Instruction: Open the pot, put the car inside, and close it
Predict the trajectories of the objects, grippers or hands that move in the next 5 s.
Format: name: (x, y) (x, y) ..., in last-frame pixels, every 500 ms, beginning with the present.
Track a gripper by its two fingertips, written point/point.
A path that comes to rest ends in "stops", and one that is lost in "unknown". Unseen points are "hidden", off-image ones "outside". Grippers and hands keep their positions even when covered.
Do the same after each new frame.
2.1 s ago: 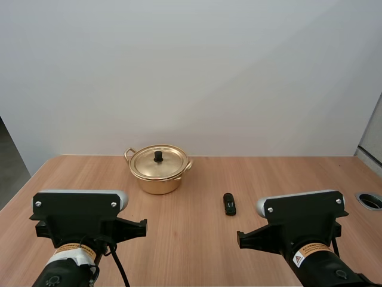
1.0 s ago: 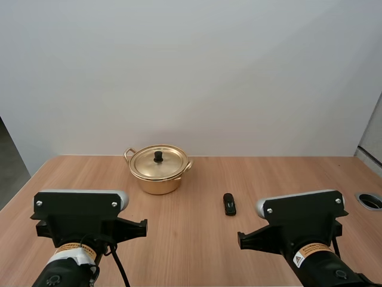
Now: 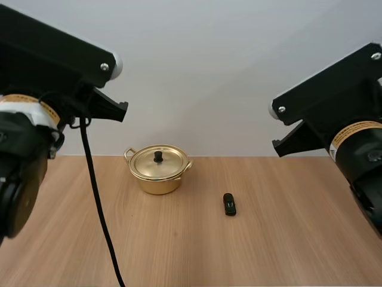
gold lid with black knob: (159, 162) (159, 162) (159, 162) (159, 162) (159, 162) (158, 162) (150, 127) (138, 68) (136, 59) (136, 59) (132, 54)
black toy car: (230, 204) (230, 204) (230, 204) (230, 204) (230, 204) (230, 204) (230, 204) (230, 204) (230, 204) (227, 181) (203, 174)
robot's left gripper: (74, 60)/(74, 60) (116, 117)/(116, 117) (141, 138)/(162, 144) (147, 139)/(167, 143) (155, 147)/(173, 152) (155, 155)/(168, 160) (158, 125)/(166, 127) (129, 51)/(141, 53) (129, 47)/(142, 49) (130, 48)/(142, 49) (120, 31)/(134, 31)
robot's right gripper: (318, 96)/(318, 96) (298, 160)/(298, 160) (265, 172)/(265, 172) (260, 171)/(260, 171) (260, 169)/(260, 169) (260, 169)/(260, 169) (250, 169)/(250, 169) (223, 188)/(242, 184) (222, 202)/(242, 198) (221, 192)/(232, 188) (180, 126)/(191, 120)

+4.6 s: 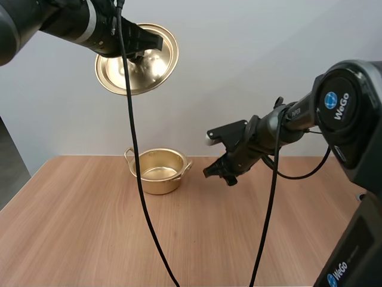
gold lid with black knob: (137, 59) (131, 53) (126, 47) (134, 77) (147, 117) (159, 156) (161, 164) stops
black toy car: (227, 175) (197, 173) (167, 171) hidden hidden hidden hidden hidden hidden hidden hidden
robot's left gripper: (129, 46)/(142, 48) (115, 29)/(129, 29) (114, 32)/(128, 32) (135, 96)/(146, 97) (158, 146)/(166, 149) (160, 154)/(168, 156) (161, 145)/(179, 152) (136, 126)/(159, 131) (80, 153)/(112, 144) (82, 197)/(119, 194) (95, 199)/(132, 207)
robot's right gripper: (220, 175)/(231, 171) (168, 141)/(178, 134) (162, 160)/(172, 153) (215, 117)/(215, 117) (273, 97)/(274, 96) (274, 89)/(274, 89) (273, 90)/(273, 90) (282, 114)/(282, 114) (289, 102)/(289, 102) (296, 150)/(296, 150) (281, 193)/(281, 193)

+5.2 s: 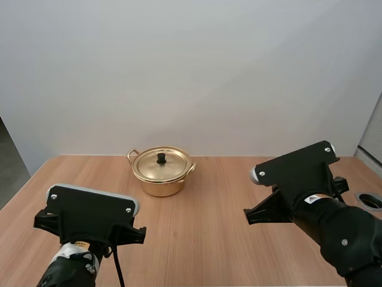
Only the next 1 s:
robot's left gripper: (85, 199)/(124, 206) (72, 205)/(112, 206) (91, 205)/(91, 205)
robot's right gripper: (278, 189)/(278, 189) (283, 200)/(283, 200) (278, 210)/(278, 210)

